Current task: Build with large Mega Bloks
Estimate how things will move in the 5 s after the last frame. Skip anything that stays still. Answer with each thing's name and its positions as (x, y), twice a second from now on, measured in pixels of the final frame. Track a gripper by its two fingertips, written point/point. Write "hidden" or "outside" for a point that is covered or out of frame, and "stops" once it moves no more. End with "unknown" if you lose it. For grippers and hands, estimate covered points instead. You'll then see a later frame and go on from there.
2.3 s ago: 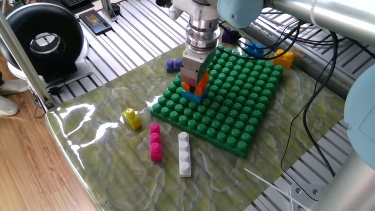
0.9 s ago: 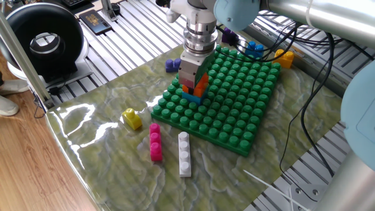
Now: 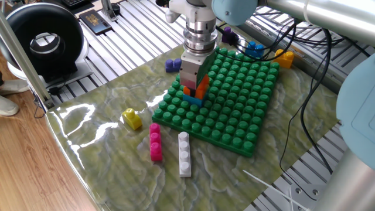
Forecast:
robot gripper: (192, 96)/(199, 81) (192, 98)/(200, 78) (191, 94)/(202, 73) (190, 90)/(202, 70) (188, 87)/(202, 67) (187, 86)/(201, 66) (186, 85)/(201, 66) (186, 83)/(199, 66) (186, 80)/(198, 67) (189, 77)/(195, 70) (193, 76)/(196, 72)

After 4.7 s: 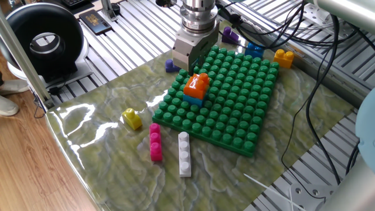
robot gripper: (190, 76)/(194, 72) (194, 76)/(197, 72) (196, 76)/(199, 72) (197, 77)/(200, 74) (198, 79)/(201, 75) (198, 79)/(201, 75) stops

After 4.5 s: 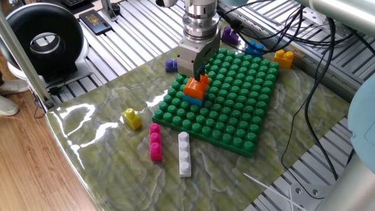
robot gripper: (197, 81)/(200, 77) (197, 81)/(199, 78) (196, 81)/(199, 78) (196, 81)/(199, 78) (195, 81)/(198, 78) (194, 81)/(197, 77) (192, 81)/(195, 77) (190, 81)/(193, 77) (189, 82)/(192, 78) (190, 84)/(193, 81) (190, 85)/(193, 81)

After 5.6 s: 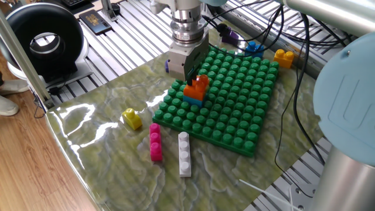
robot gripper: (189, 86)/(192, 82) (189, 85)/(192, 82) (187, 83)/(190, 79) (183, 78)/(186, 75) (178, 74)/(181, 71) (177, 71)/(180, 67) (176, 69)/(179, 66) (174, 68)/(177, 65) (165, 62)/(168, 58) (158, 57)/(161, 53) (160, 54)/(164, 49)

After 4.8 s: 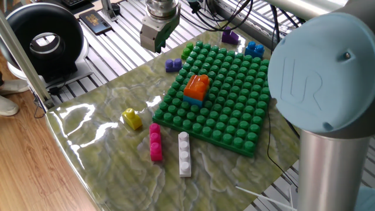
robot gripper: (159, 54)/(162, 50) (162, 55)/(167, 47) (163, 55)/(171, 43) (163, 52)/(170, 40) (165, 53)/(171, 42) (167, 56)/(172, 44) (167, 60)/(172, 47) (163, 65)/(169, 51) (157, 67)/(164, 52) (156, 67)/(165, 52) (159, 69)/(169, 53)

